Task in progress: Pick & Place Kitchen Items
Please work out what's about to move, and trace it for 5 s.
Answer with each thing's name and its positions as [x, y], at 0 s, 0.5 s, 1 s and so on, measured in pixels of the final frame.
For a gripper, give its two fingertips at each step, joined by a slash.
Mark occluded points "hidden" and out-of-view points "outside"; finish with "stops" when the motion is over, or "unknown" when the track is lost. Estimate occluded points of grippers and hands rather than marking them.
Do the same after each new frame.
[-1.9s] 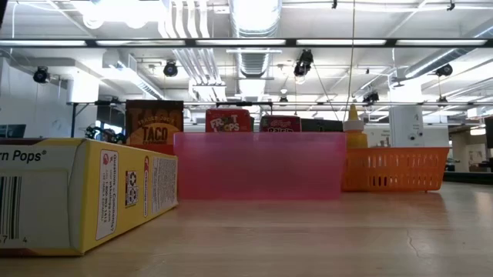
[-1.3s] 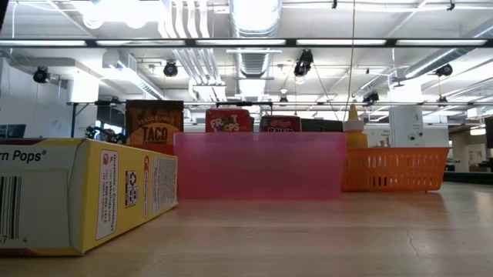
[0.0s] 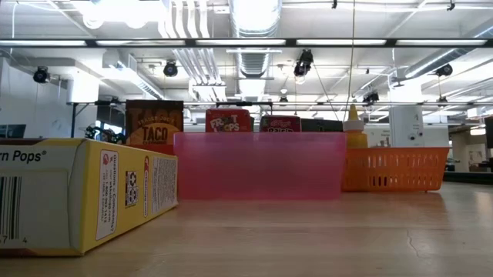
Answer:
small gray packet: hidden [348, 25] [380, 94] [401, 130] [397, 145] hidden hidden hidden hidden hidden hidden
robot's left gripper: outside outside outside outside outside outside outside outside outside outside [190, 16]/[195, 6]
robot's right gripper: outside [355, 22]/[352, 26] [386, 101]/[384, 102] [406, 125]/[403, 126] [394, 142]/[392, 143] [383, 162]/[381, 163] [383, 171]/[381, 172] [384, 171]/[380, 172] [383, 151]/[377, 153] [365, 85]/[363, 89] [338, 70]/[338, 72]

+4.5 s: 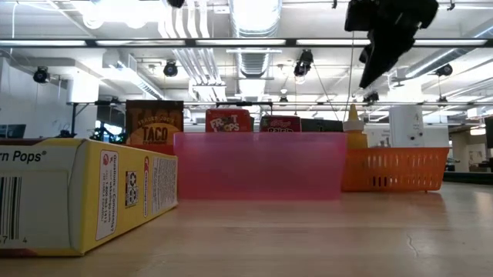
robot's left gripper: outside [190, 16]/[195, 6] [173, 33]/[177, 27] [161, 29]/[165, 25] [161, 27]/[165, 23] [162, 27]/[167, 20] [169, 44]/[174, 35] [170, 48]/[175, 39] [170, 51]/[175, 42] [169, 55]/[174, 46] [168, 58]/[173, 49]
robot's right gripper: [365, 85]/[363, 89] [338, 70]/[338, 72] [328, 88]/[330, 90] [327, 80]/[330, 83] [369, 47]/[371, 50] [441, 1]/[440, 1] outside outside outside outside outside

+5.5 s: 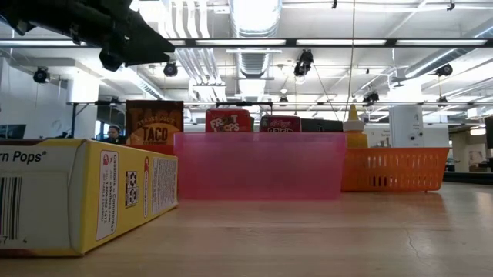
blue Frosted Flakes cereal box: hidden hidden hidden [445, 48] [316, 56] [302, 97] [288, 138] [286, 147] stops
robot's right gripper: outside outside outside outside/[462, 24] [320, 60]/[315, 64] [299, 118]/[296, 119] [294, 142]/[291, 142] [293, 123]/[289, 125] [295, 85]/[291, 91] [362, 44]/[360, 51] [465, 55]/[464, 57]

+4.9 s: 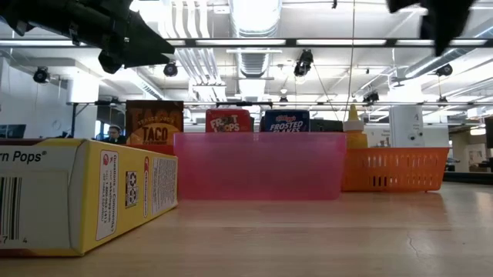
robot's left gripper: [167, 60]/[173, 51] [167, 60]/[173, 50] [168, 59]/[173, 49] [169, 60]/[174, 49] [168, 60]/[173, 49] [168, 60]/[173, 49] [168, 61]/[173, 50] [168, 62]/[173, 51] [168, 62]/[173, 51] [168, 63]/[173, 50] [175, 30]/[173, 0]
robot's right gripper: [439, 52]/[438, 55] outside outside outside outside outside outside outside outside outside [447, 46]/[438, 49]

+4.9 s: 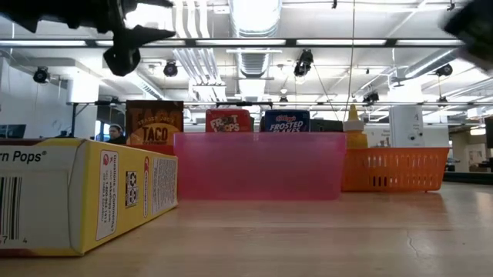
small gray packet: [478, 57] hidden hidden hidden hidden hidden hidden hidden [259, 5] [265, 22] [285, 29]
robot's left gripper: [174, 36]/[173, 9] outside outside outside outside outside outside outside outside [253, 39]/[253, 35] [280, 51]/[282, 50]
robot's right gripper: outside outside outside outside outside outside outside outside outside outside outside/[293, 14]

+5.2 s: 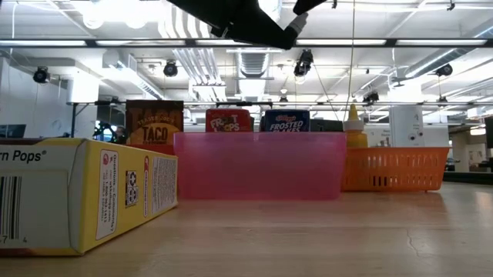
small gray packet: [296, 26] [297, 20] [298, 15] [310, 18] [367, 59] [400, 104] [398, 140] [397, 148] hidden hidden hidden
robot's left gripper: [285, 42]/[286, 41] [288, 33]/[289, 32] [290, 28]/[292, 26] [287, 33]/[289, 30] [253, 47]/[259, 43] [248, 38]/[255, 31] [248, 38]/[255, 30] [248, 37]/[255, 30] [248, 38]/[255, 30] [248, 38]/[255, 30] [246, 43]/[253, 35]
robot's right gripper: [305, 2]/[298, 18] [301, 9]/[295, 19] [300, 10]/[295, 17] [308, 20]/[306, 21] [393, 64]/[390, 66] [403, 105]/[402, 107] [398, 139]/[398, 140] [390, 152]/[390, 152] [394, 169]/[393, 169] [393, 170]/[392, 169] [376, 134]/[376, 136]

